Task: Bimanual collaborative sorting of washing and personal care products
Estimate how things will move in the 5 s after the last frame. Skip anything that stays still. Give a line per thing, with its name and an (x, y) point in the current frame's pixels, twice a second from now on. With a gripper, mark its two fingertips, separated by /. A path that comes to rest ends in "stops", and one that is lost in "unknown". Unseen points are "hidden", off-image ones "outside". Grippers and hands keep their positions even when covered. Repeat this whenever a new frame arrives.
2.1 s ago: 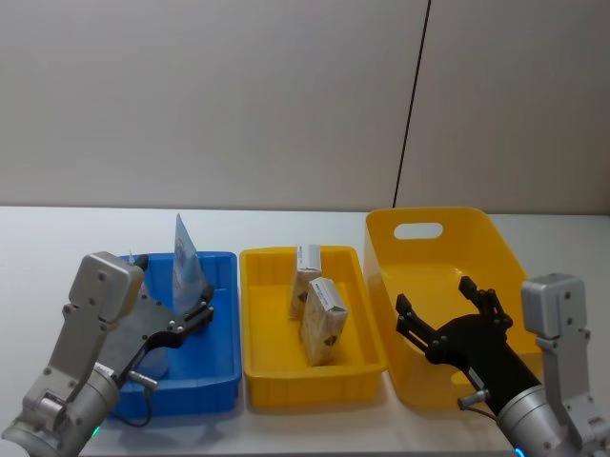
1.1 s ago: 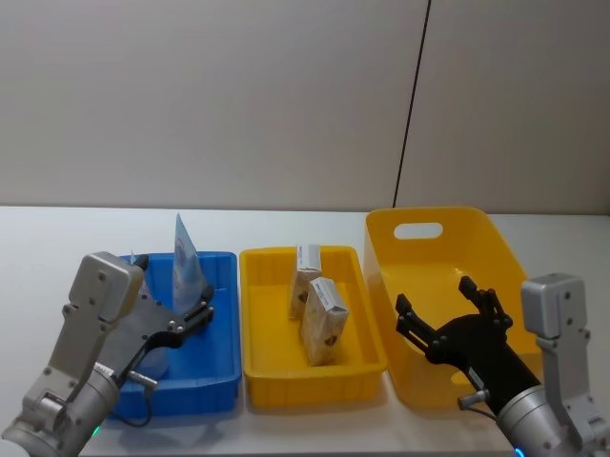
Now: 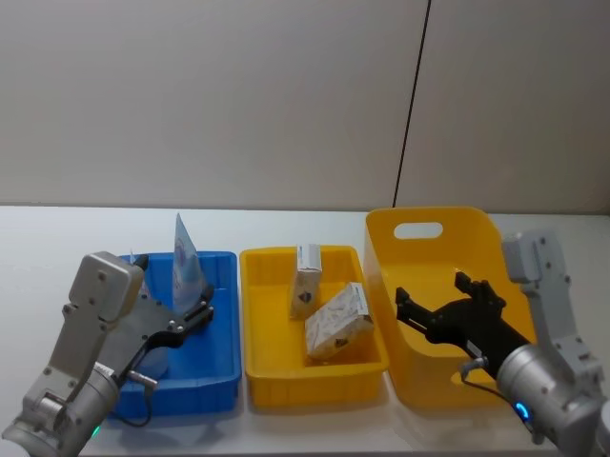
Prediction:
white patterned soap box: (306, 282) (306, 282) (306, 282) (306, 282) (306, 282) (306, 282) (306, 282) (306, 282) (304, 281) (302, 279) (301, 266)
robot's right gripper: (397, 292)/(454, 276) (360, 278)/(414, 265) (331, 260)/(383, 247) (311, 251)/(360, 239) (291, 253)/(340, 241) (282, 261)/(330, 249) (280, 265)/(327, 252) (279, 269)/(327, 257) (287, 269)/(315, 262) (292, 268)/(310, 264) (292, 253)/(309, 248)

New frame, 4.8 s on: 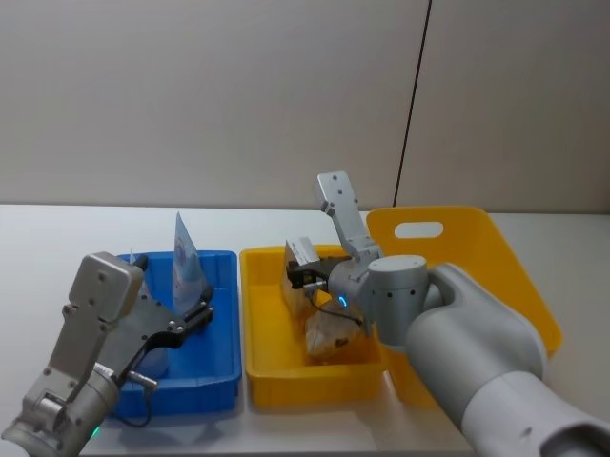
white patterned soap box: (301, 277) (306, 240) (344, 198) (413, 198) (468, 232) (480, 273) (482, 313) (484, 327) (487, 340) (488, 348) (488, 348)
robot's left gripper: (148, 259)/(209, 290) (148, 259)/(209, 290) (148, 259)/(209, 290) (148, 259)/(209, 290) (148, 259)/(209, 290) (148, 259)/(209, 290) (148, 259)/(209, 290) (142, 259)/(204, 289) (105, 262)/(170, 286) (92, 272)/(155, 292) (103, 284)/(164, 302)
robot's right gripper: (292, 262)/(309, 258) (292, 232)/(310, 226) (334, 179)/(353, 174) (413, 182)/(434, 178) (463, 222)/(484, 219) (480, 243)/(502, 241) (476, 251)/(516, 246) (468, 254)/(529, 248) stops

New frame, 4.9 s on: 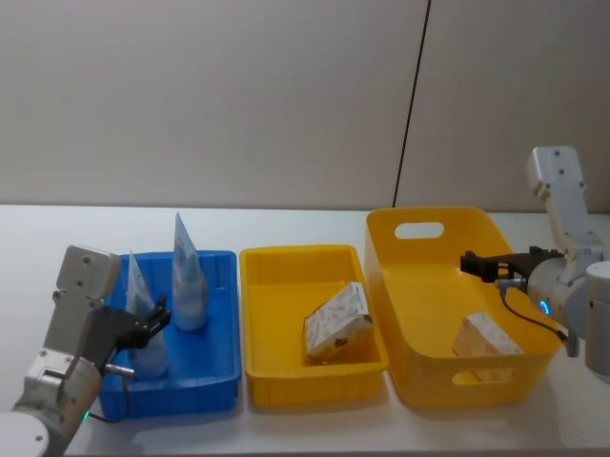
light blue cleanser tube: (143, 322) (143, 322) (143, 322) (143, 322) (143, 322) (141, 321) (131, 312) (117, 293) (115, 262) (113, 230) (134, 186)
blue plastic bin: (166, 331) (166, 331) (166, 331) (166, 331) (166, 331) (166, 331) (163, 332) (152, 333) stops
robot's left gripper: (101, 282)/(162, 300) (108, 287)/(168, 304) (114, 289)/(169, 303) (129, 292)/(157, 300) (135, 295)/(150, 299) (135, 295)/(149, 299) (127, 284)/(141, 289) (112, 264)/(127, 269) (107, 241)/(122, 245) (97, 204)/(113, 204) (99, 156)/(114, 153)

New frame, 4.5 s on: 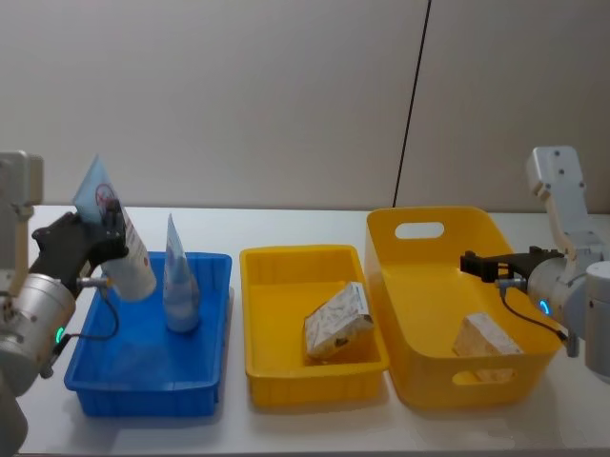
light blue cleanser tube: (113, 230) (134, 186) (165, 160) (205, 165) (219, 171) (221, 172) (221, 173) (219, 173) (216, 174) stops
robot's left gripper: (97, 204)/(113, 204) (99, 156)/(114, 153) (147, 133)/(161, 129) (187, 143)/(201, 140) (200, 150)/(213, 147) (201, 151)/(214, 147) (200, 151)/(214, 147) (196, 152)/(210, 148) stops
robot's right gripper: (469, 255)/(529, 249) (469, 255)/(529, 249) (457, 248)/(517, 238) (416, 237)/(472, 215) (371, 247)/(419, 209) (334, 270)/(369, 219) (293, 280)/(317, 218) (276, 260)/(300, 196) (260, 252)/(287, 189) (241, 247)/(270, 186) (224, 250)/(254, 191)

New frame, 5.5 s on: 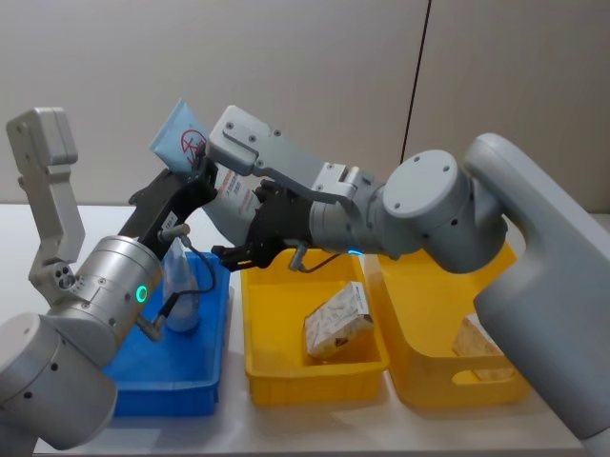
light blue cleanser tube: (212, 179) (211, 181) (211, 181) (212, 184) (227, 183) (243, 182) (283, 177) (360, 168) (427, 166) (451, 190) (462, 199)
robot's left gripper: (193, 155)/(206, 151) (192, 155)/(206, 151) (192, 155)/(205, 151) (192, 155)/(206, 151) (186, 155)/(215, 146) (173, 160)/(227, 143) stops
robot's right gripper: (214, 253)/(241, 200) (216, 244)/(232, 212) (217, 242)/(231, 214) (217, 241)/(230, 216) (218, 239)/(228, 219) (230, 234)/(238, 218) (294, 205)/(303, 192) (379, 182)/(388, 171) (438, 197)/(447, 188) (462, 222)/(471, 214) (469, 226)/(478, 219)

